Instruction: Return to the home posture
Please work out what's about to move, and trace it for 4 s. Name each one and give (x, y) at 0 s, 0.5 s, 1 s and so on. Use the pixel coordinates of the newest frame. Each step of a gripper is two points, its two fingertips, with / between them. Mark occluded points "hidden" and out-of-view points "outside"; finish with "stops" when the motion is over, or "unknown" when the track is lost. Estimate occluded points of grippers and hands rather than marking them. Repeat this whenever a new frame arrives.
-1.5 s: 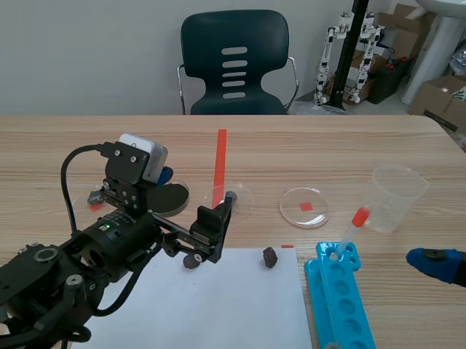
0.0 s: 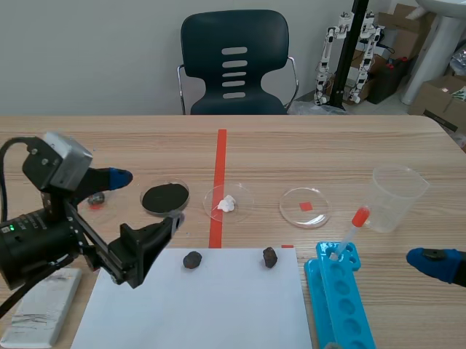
robot's left gripper: (133, 183)/(177, 217) (46, 183)/(94, 231) (63, 193)/(113, 274) (69, 205)/(117, 298) stops

